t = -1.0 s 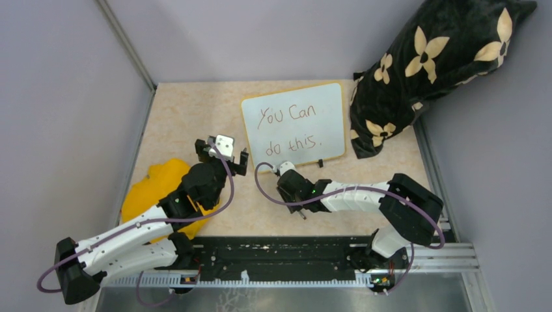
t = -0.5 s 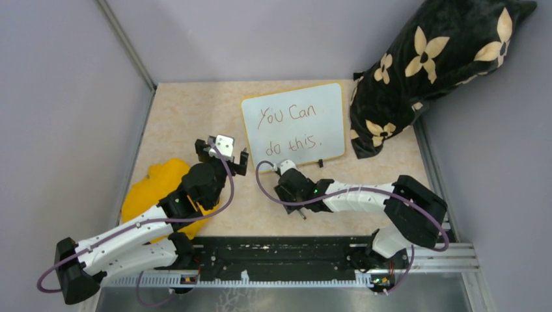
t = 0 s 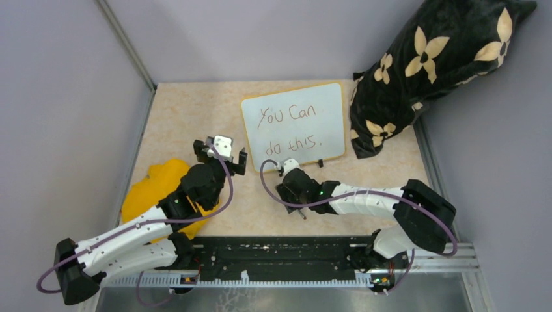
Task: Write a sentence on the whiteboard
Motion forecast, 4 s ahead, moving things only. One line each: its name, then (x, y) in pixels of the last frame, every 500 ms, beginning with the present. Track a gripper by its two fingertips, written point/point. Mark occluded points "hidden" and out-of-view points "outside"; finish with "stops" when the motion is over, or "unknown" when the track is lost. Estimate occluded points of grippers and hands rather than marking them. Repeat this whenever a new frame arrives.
robot's left gripper: (216, 140)/(244, 148) (216, 142)/(244, 147) (226, 146)/(252, 141) (229, 154)/(250, 141) (215, 125)/(244, 125) (187, 112)/(219, 112) (193, 110)/(226, 111) (198, 86)/(231, 87) (209, 77)/(242, 78)
robot's right gripper: (286, 202)/(299, 194) (286, 191)/(300, 184) (285, 169)/(304, 166) (284, 132)/(312, 135) (300, 87)/(335, 91) (327, 105)/(364, 104) (330, 111)/(366, 109) (312, 80)/(349, 80) (287, 83)/(323, 82)

